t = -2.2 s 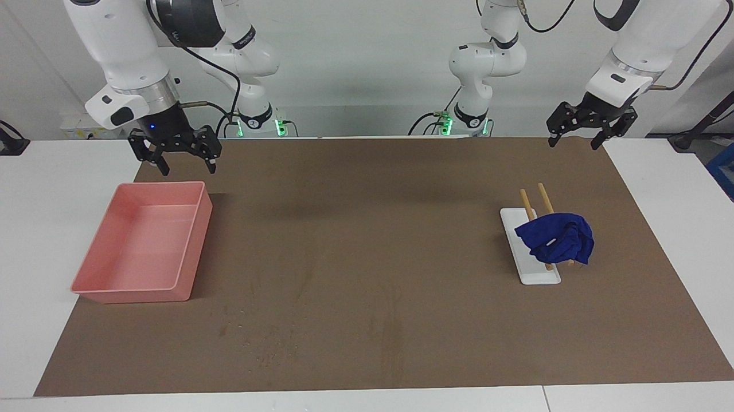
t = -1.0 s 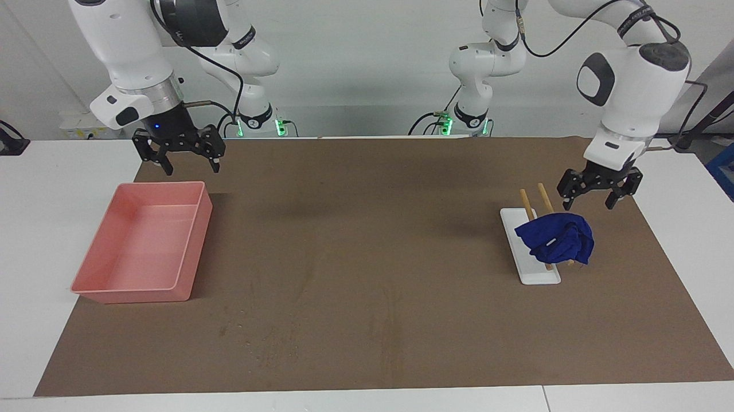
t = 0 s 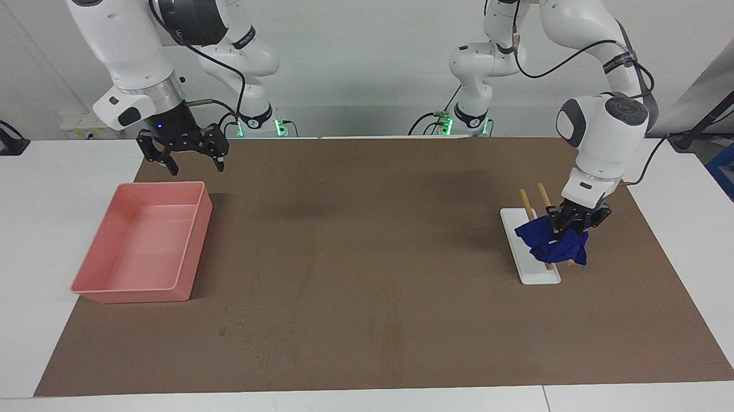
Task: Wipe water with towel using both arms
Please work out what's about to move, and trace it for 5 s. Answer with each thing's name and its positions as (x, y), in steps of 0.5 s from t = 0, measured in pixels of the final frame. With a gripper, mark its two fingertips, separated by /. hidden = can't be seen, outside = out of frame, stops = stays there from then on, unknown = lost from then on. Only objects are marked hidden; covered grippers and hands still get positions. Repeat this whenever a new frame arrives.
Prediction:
blue towel: (555, 238) (537, 233) (512, 227) (452, 217) (399, 209) (379, 201) (369, 195) (372, 191) (375, 188) (366, 184) (320, 187)
robot's left gripper: (557, 238)/(578, 237) (567, 228)/(572, 227) (534, 223)/(535, 220) (468, 212)/(468, 209) (417, 202)/(416, 198) (391, 195)/(390, 192) (384, 183)/(382, 179) (380, 180)/(379, 177) (383, 183)/(380, 176) (426, 197)/(426, 183) (481, 199)/(509, 190)
robot's right gripper: (178, 172)/(220, 169) (178, 172)/(220, 169) (184, 172)/(225, 167) (249, 161)/(276, 162) (342, 176)/(352, 189) (368, 174)/(366, 194) (377, 182)/(375, 202) (378, 194)/(377, 205) (379, 198)/(379, 203) (375, 193)/(380, 196) (323, 189)/(330, 189)

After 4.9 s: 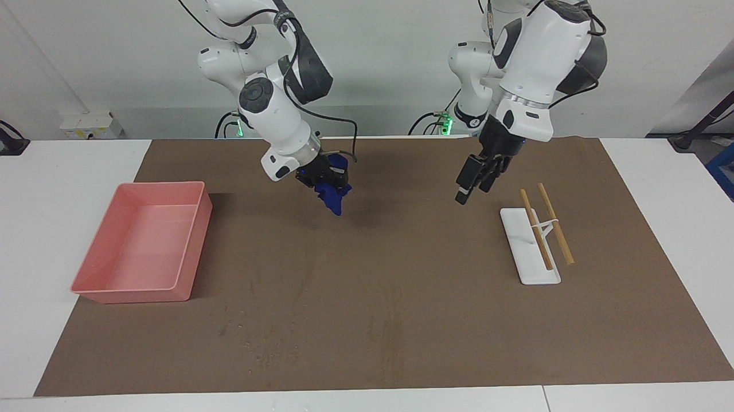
blue towel: (330, 182) (296, 198) (298, 200) (306, 187) (312, 169) (305, 163) (294, 169) (273, 181) (247, 188) (197, 186) (135, 208)
robot's left gripper: (462, 202)/(483, 191) (532, 188)/(571, 187) (552, 158)/(591, 159) (540, 159)/(578, 160) (545, 150)/(585, 152) stops
robot's right gripper: (332, 192)/(339, 192) (292, 203)/(299, 202) (288, 207)/(295, 207) (306, 192)/(312, 192) (313, 171)/(317, 171) (305, 163)/(309, 163) (291, 176)/(295, 176) (283, 193)/(287, 193) (247, 195)/(253, 194) (195, 187)/(202, 185) (132, 223)/(139, 222)

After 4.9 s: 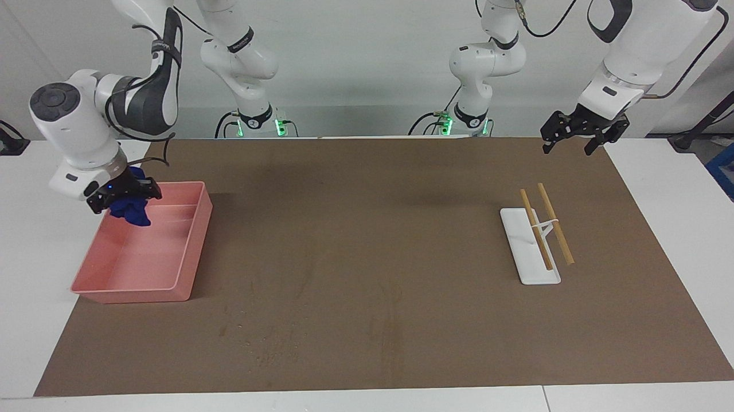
blue towel: (131, 200) (147, 227) (157, 245) stops
robot's right gripper: (132, 210)/(140, 208) (136, 234)/(148, 230) (114, 225)/(154, 214) (114, 165)/(160, 152) (147, 151)/(192, 142) (184, 144)/(227, 137) (176, 145)/(220, 139) (170, 148)/(214, 143) (164, 149)/(208, 144) stops

